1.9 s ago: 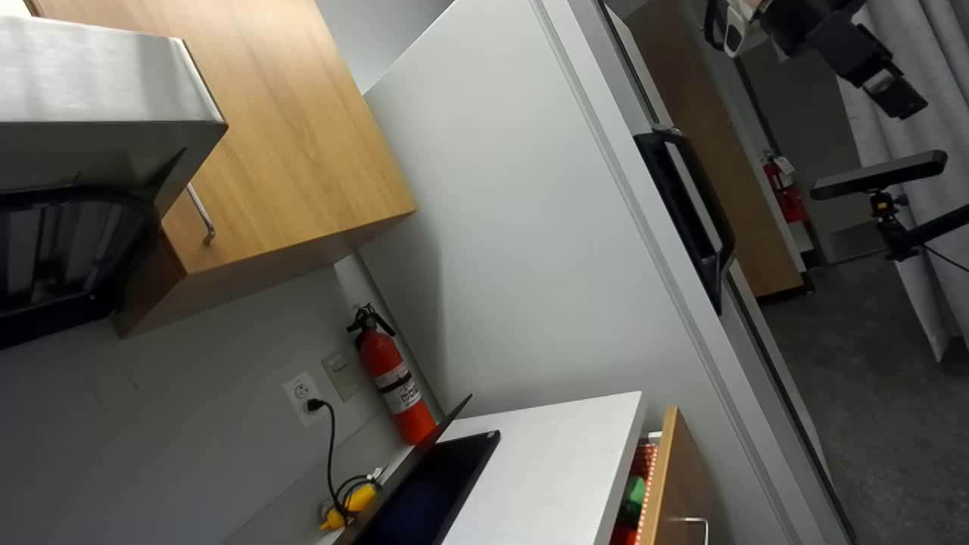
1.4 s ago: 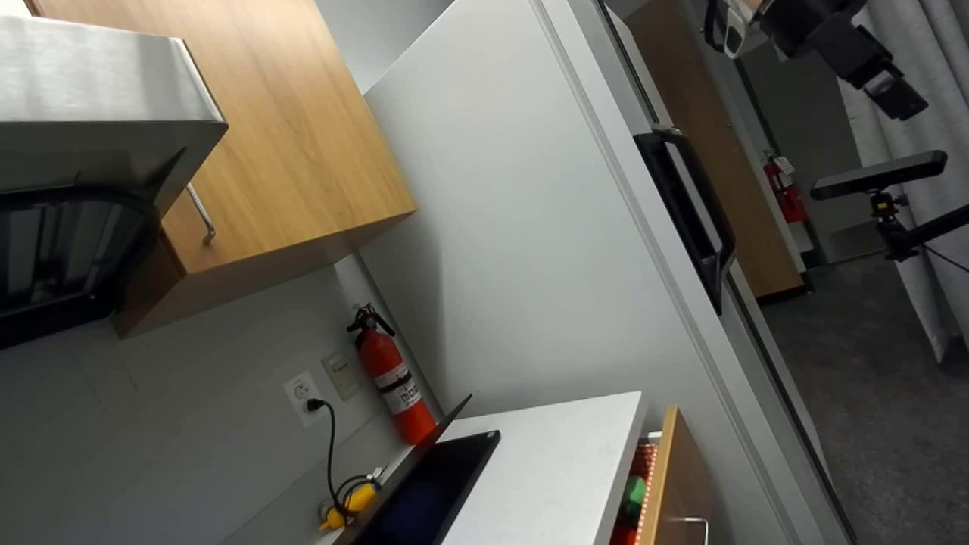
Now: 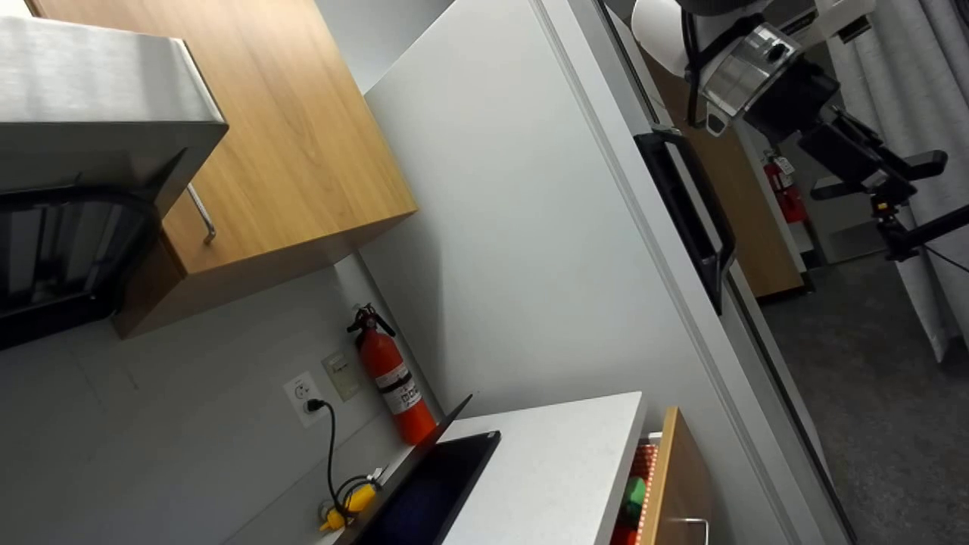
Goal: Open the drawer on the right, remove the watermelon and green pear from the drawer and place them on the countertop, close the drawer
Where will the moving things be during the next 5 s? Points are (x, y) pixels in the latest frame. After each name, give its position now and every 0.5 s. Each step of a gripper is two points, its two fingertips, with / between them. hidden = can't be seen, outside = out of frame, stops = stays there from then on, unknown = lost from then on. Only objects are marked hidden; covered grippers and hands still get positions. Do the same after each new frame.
gripper: (902, 174)/(905, 196) (919, 205)/(941, 233) (884, 251)/(917, 283) (815, 291)/(846, 328) (765, 323)/(797, 366) (731, 373)/(748, 406) (686, 409)/(687, 412) (661, 417)/(661, 417) (659, 435)/(659, 436) (655, 439)/(655, 440) (650, 449)/(650, 449)

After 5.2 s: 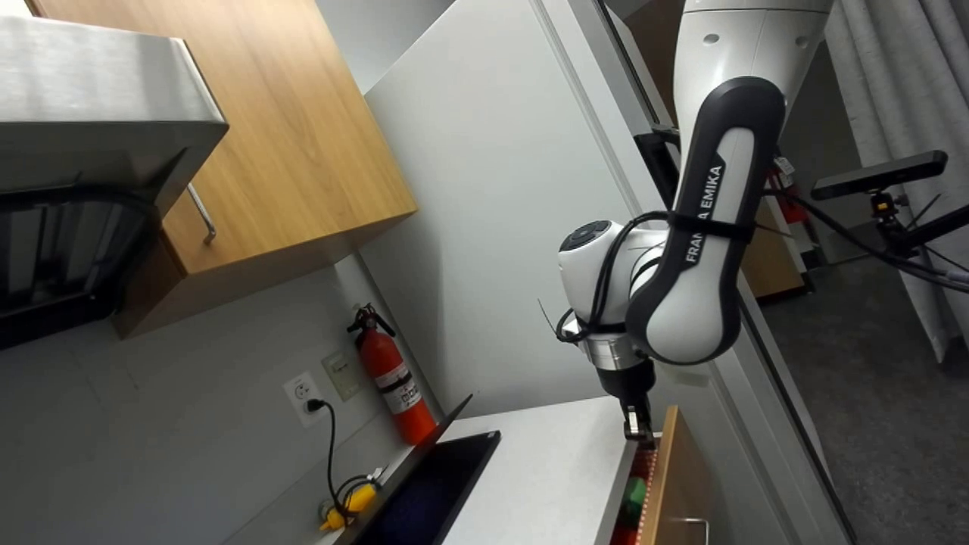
wooden-front drawer: (663, 487) (663, 487) (665, 487) (675, 487) (695, 485) (712, 484) (723, 484) stops
plush watermelon slice: hidden hidden hidden hidden (622, 519) (654, 516) (677, 514) (692, 513) stops
green plush pear: (628, 501) (628, 501) (631, 501) (647, 501) (684, 500) (718, 499) (745, 499) (763, 498) stops
gripper: (648, 446)/(648, 447) (649, 451)/(649, 451) (654, 450)/(654, 450) (673, 438)/(673, 438) (715, 422)/(715, 422) (750, 417)/(750, 417) (792, 395)/(792, 395) (809, 375)/(810, 375) (783, 383)/(783, 383) (746, 415)/(746, 415) (715, 444)/(720, 459)

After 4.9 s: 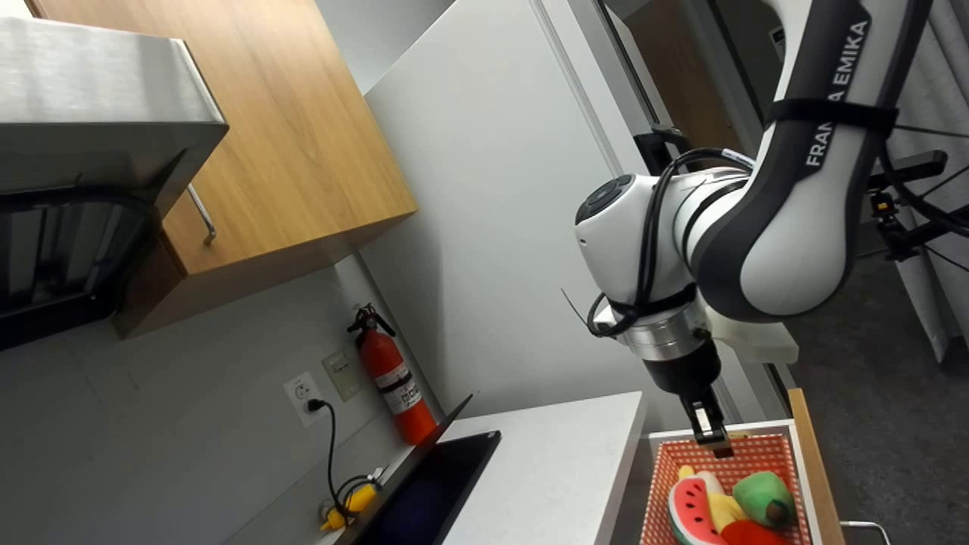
wooden-front drawer: (730, 484) (730, 484) (730, 484) (730, 484) (730, 484) (730, 484) (739, 484) (747, 483) stops
plush watermelon slice: (692, 513) (692, 513) (692, 513) (695, 513) (703, 513) (712, 512) (725, 505) (735, 500) (741, 496) (725, 489) (683, 479)
green plush pear: (763, 498) (763, 498) (763, 498) (763, 498) (763, 498) (766, 498) (780, 495) (793, 493) (802, 492) stops
gripper: (720, 443)/(723, 452) (688, 454)/(700, 499) (668, 461)/(667, 519) (675, 456)/(663, 511) (697, 446)/(681, 498) (716, 442)/(702, 495) (728, 454)/(716, 493) (729, 475)/(726, 483) (730, 480)/(728, 485) (733, 455)/(732, 460) (699, 426)/(698, 431)

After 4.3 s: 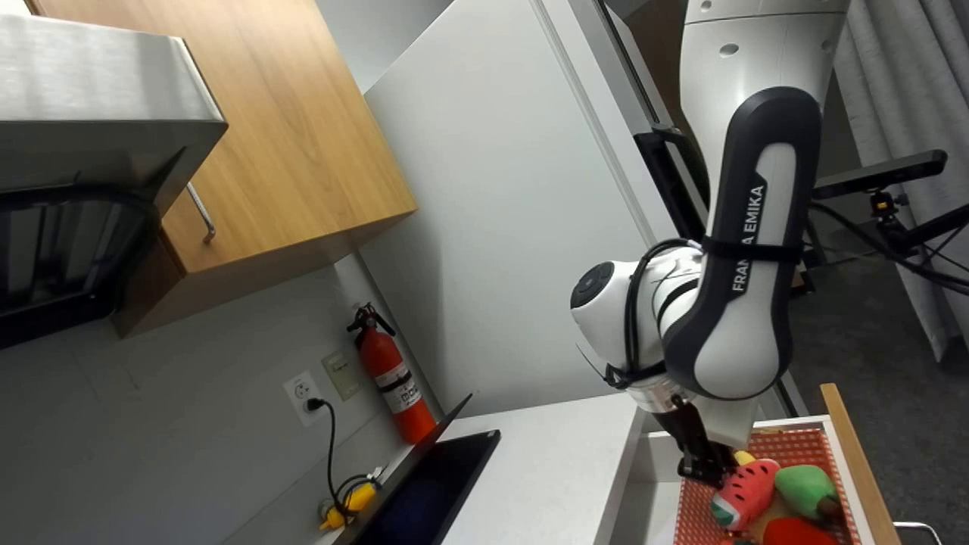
plush watermelon slice: (745, 494) (703, 484) (660, 474) (616, 466) (552, 488) (542, 506) (553, 510) stops
gripper: (734, 472)/(733, 477) (720, 434)/(719, 439) (674, 428)/(673, 433) (598, 434)/(597, 440) (534, 453)/(533, 458) (511, 474)/(507, 485) (509, 464)/(493, 513) (511, 456)/(489, 521) (546, 442)/(530, 507) (581, 416)/(570, 480) (652, 394)/(644, 454)

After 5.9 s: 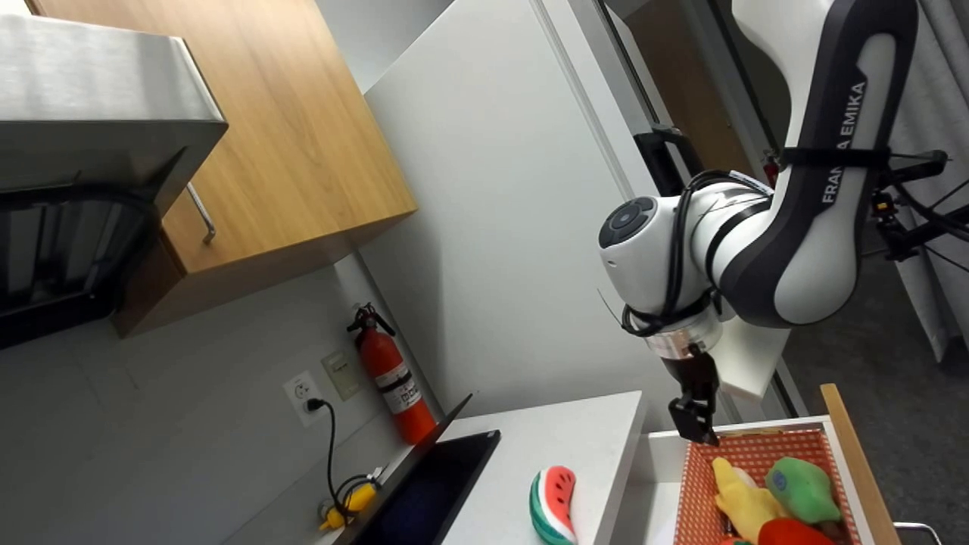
green plush pear: (802, 490) (802, 490) (802, 490) (802, 490) (801, 490) (797, 487) (779, 472) (738, 442) (677, 425) (615, 407) (572, 405)
gripper: (734, 390)/(712, 441) (763, 401)/(736, 452) (789, 421)/(753, 470) (800, 434)/(759, 480) (796, 455)/(769, 481) (780, 466)/(776, 469) (764, 457)/(762, 460) (716, 427)/(715, 430) (655, 404)/(653, 407) (596, 390)/(595, 393) (555, 391)/(554, 394)

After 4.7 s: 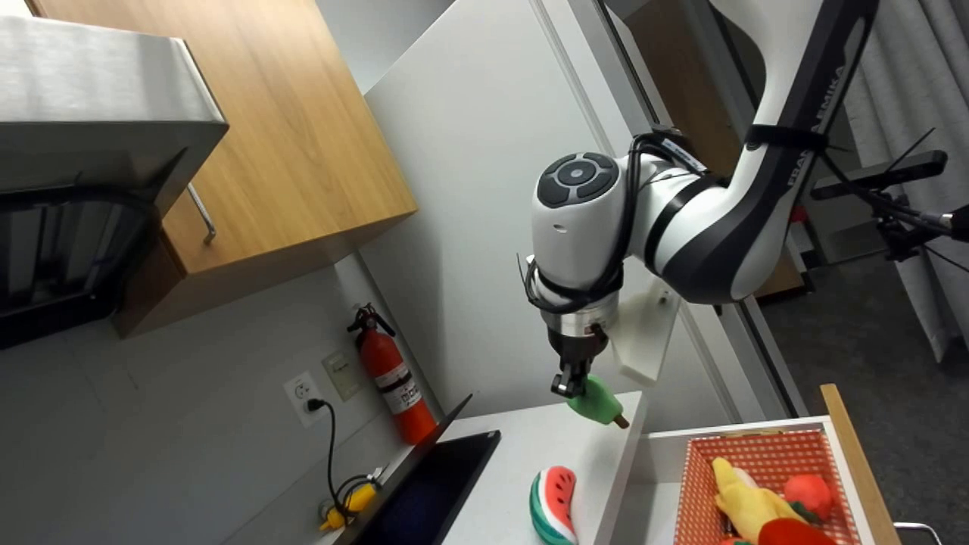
green plush pear: (595, 401) (569, 413) (561, 441) (514, 447) (504, 454) (494, 462) stops
gripper: (577, 387)/(576, 390) (552, 393)/(550, 398) (555, 384)/(541, 417) (561, 377)/(539, 425) (602, 387)/(584, 438) (645, 386)/(633, 444) (688, 375)/(681, 434) (739, 373)/(735, 397) (803, 367)/(803, 368) (865, 364)/(865, 364) (920, 392)/(920, 393)

